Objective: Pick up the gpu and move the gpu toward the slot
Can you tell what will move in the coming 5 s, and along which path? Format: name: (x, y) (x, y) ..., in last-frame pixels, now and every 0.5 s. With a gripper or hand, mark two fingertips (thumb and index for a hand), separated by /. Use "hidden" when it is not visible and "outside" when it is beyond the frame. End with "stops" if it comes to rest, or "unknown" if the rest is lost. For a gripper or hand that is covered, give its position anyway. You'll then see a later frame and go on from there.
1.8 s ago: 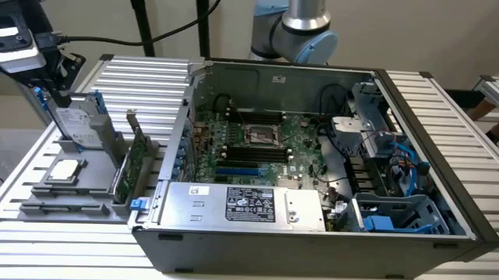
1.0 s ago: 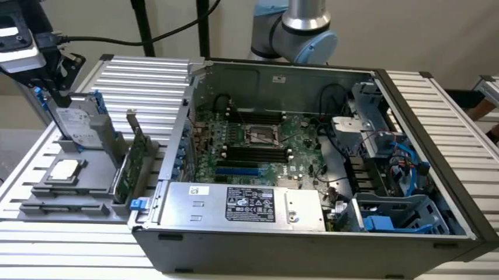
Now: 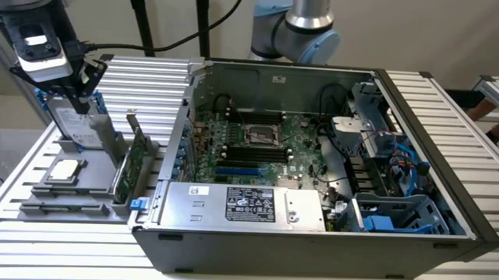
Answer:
gripper: (84, 113)/(84, 113) (95, 118)/(95, 118) (106, 123)/(105, 123) (113, 127)/(113, 127) (113, 127)/(113, 127) (113, 127)/(113, 127) (118, 127)/(109, 127) (124, 129)/(103, 128) (127, 135)/(100, 135) (127, 141)/(101, 140) (129, 145)/(102, 144)

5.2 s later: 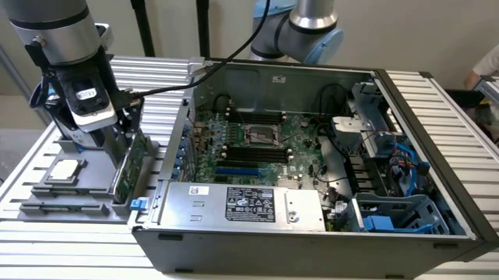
gripper: (129, 146)/(103, 146) (131, 150)/(105, 149) (132, 153)/(107, 152) (133, 156)/(109, 156) (135, 159)/(110, 159) (136, 162)/(112, 161) (137, 165)/(113, 164) (138, 167)/(115, 166) (138, 168)/(116, 167) (137, 168)/(118, 167) (134, 168)/(121, 168)

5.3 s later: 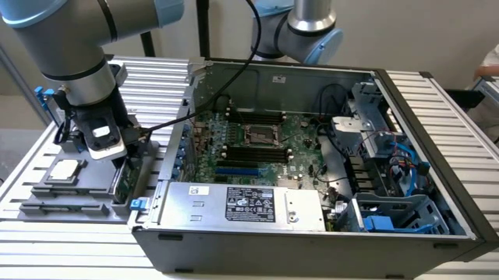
green graphics card: (129, 164) (129, 164) (129, 164) (129, 164) (128, 164) (127, 164) (126, 164) (124, 163) (123, 163) (121, 162) (119, 160)
gripper: (134, 168)/(121, 168) (134, 168)/(121, 167) (134, 167)/(121, 166) (133, 167)/(120, 166) (131, 167)/(122, 167) (131, 167)/(122, 167) (129, 167)/(121, 166) (127, 166)/(118, 166) (126, 166)/(117, 165) (125, 163)/(116, 162) (123, 158)/(114, 157)

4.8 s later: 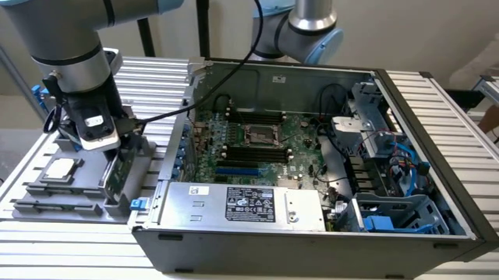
green graphics card: (120, 162) (117, 156) (114, 150) (112, 144) (112, 138) (116, 132) (124, 125) (134, 119) (145, 113) (158, 109) (173, 107)
gloved hand on the left: outside (458, 56)/(464, 64) (425, 44)/(430, 52) (362, 26)/(366, 36) (268, 21)/(273, 34) (153, 15)/(157, 30) (35, 6)/(33, 28) outside outside outside outside
gripper: (124, 160)/(115, 159) (121, 154)/(112, 153) (119, 145)/(109, 145) (117, 137)/(107, 136) (118, 129)/(107, 127) (123, 120)/(111, 118) (133, 112)/(121, 110) (143, 104)/(131, 102) (155, 96)/(143, 94) (170, 93)/(158, 91) (186, 94)/(174, 91)

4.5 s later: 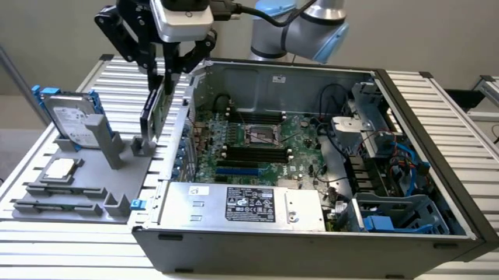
green graphics card: (158, 109) (173, 107) (189, 107) (205, 107) (221, 106) (236, 106) (249, 105) (256, 106) (260, 107) (263, 108) (266, 110)
gripper: (170, 93)/(158, 91) (186, 94)/(174, 91) (203, 94)/(190, 92) (219, 95)/(207, 93) (232, 96)/(220, 94) (246, 96)/(235, 95) (258, 97)/(247, 95) (264, 97)/(253, 96) (267, 99)/(257, 97) (270, 100)/(259, 99) (273, 102)/(262, 101)

